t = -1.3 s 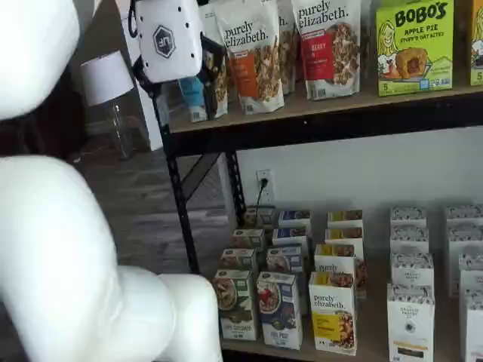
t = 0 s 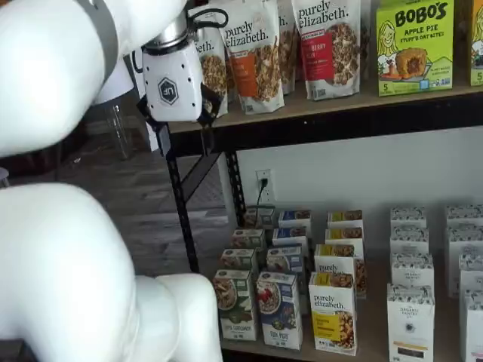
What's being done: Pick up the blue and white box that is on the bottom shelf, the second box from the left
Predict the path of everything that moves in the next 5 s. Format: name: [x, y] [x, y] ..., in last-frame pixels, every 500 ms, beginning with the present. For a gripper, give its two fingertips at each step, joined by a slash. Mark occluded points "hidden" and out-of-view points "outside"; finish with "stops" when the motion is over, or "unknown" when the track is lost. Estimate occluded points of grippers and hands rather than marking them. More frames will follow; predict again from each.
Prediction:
gripper: [167, 148]/[207, 147] [170, 167]/[209, 167] [171, 179]/[209, 180] [180, 191]/[217, 192] [188, 206]/[224, 206] [194, 218]/[229, 220] [199, 227]/[233, 229] [208, 235]/[241, 237] [213, 245]/[245, 247] [217, 256]/[248, 257] [220, 266]/[250, 268]

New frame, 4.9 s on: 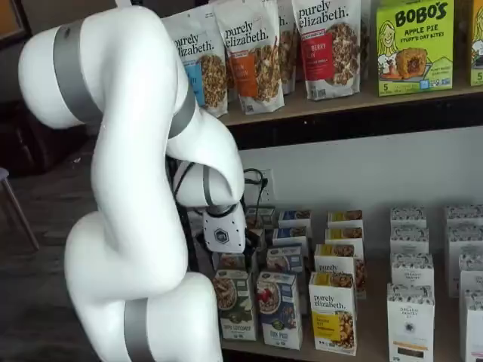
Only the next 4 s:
gripper: [219, 264]/[249, 266] [223, 271]/[253, 272] [228, 275]/[257, 276] [232, 278]/[260, 279] [237, 282]/[265, 283] [241, 285]/[269, 286] [246, 289]/[273, 290] [248, 293]/[276, 294] [248, 295]/[276, 297]

